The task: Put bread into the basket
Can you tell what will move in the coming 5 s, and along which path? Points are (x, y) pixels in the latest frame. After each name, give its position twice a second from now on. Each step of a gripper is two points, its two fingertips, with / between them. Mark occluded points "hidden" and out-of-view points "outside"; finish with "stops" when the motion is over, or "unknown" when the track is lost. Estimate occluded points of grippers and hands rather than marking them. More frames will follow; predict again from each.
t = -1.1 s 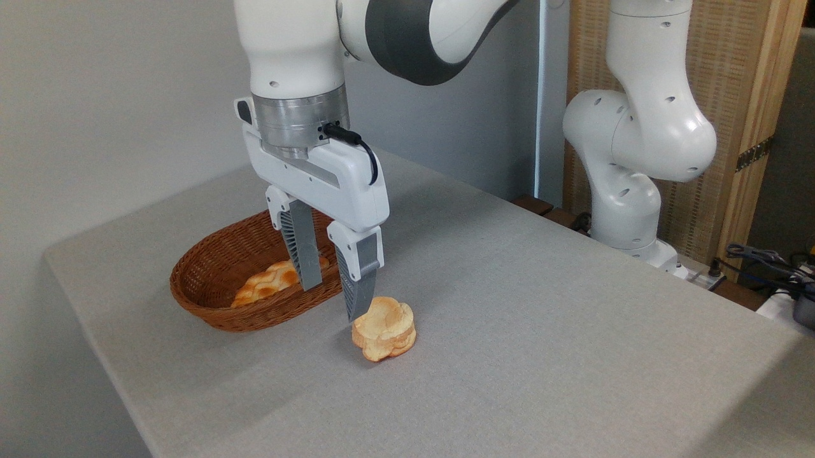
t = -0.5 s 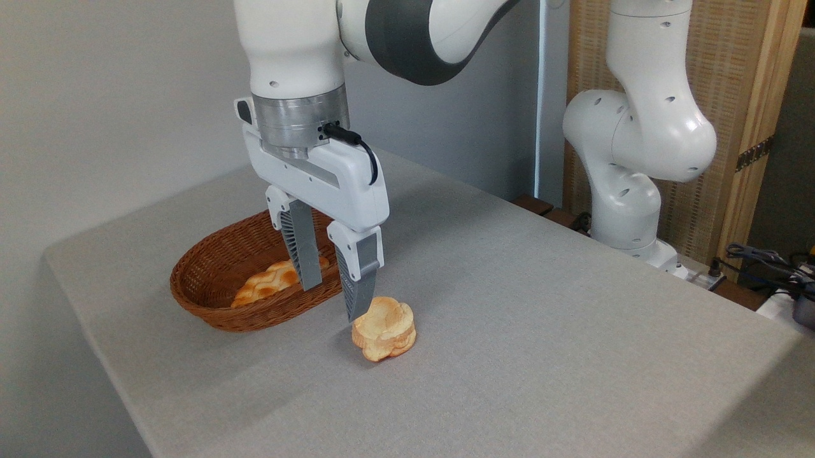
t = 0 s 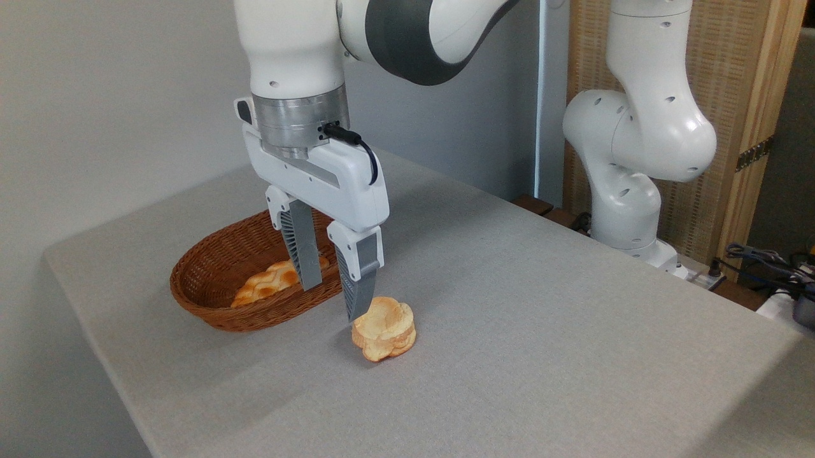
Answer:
round puffy bread roll: (383, 328) (383, 328) (383, 328) (383, 328) (383, 328) (383, 328) (383, 328) (384, 327) (384, 327) (371, 319) (353, 307)
robot gripper: (312, 288)/(358, 318) (312, 288)/(358, 318) (327, 295)/(370, 326) (340, 301)/(379, 331) (352, 306)/(387, 335) (363, 312)/(394, 339) (369, 315)/(398, 341) (370, 314)/(404, 341) (372, 315)/(403, 340) (359, 306)/(386, 326) (342, 292)/(365, 309)

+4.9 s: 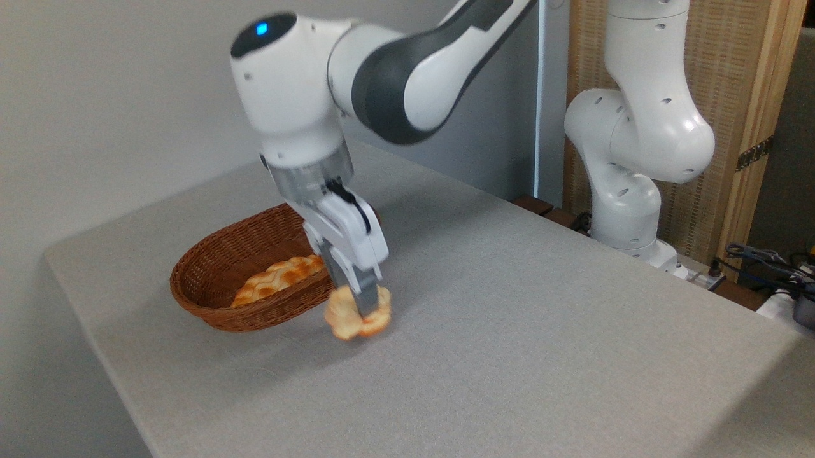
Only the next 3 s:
round puffy bread roll: (358, 312) (333, 287) (309, 262) (284, 238) (294, 262) stops
robot gripper: (346, 296)/(369, 313) (322, 273)/(346, 291) (298, 250)/(322, 269) (274, 226)/(298, 247) (269, 226)/(303, 257) (269, 249)/(313, 282) (287, 274)/(331, 308)

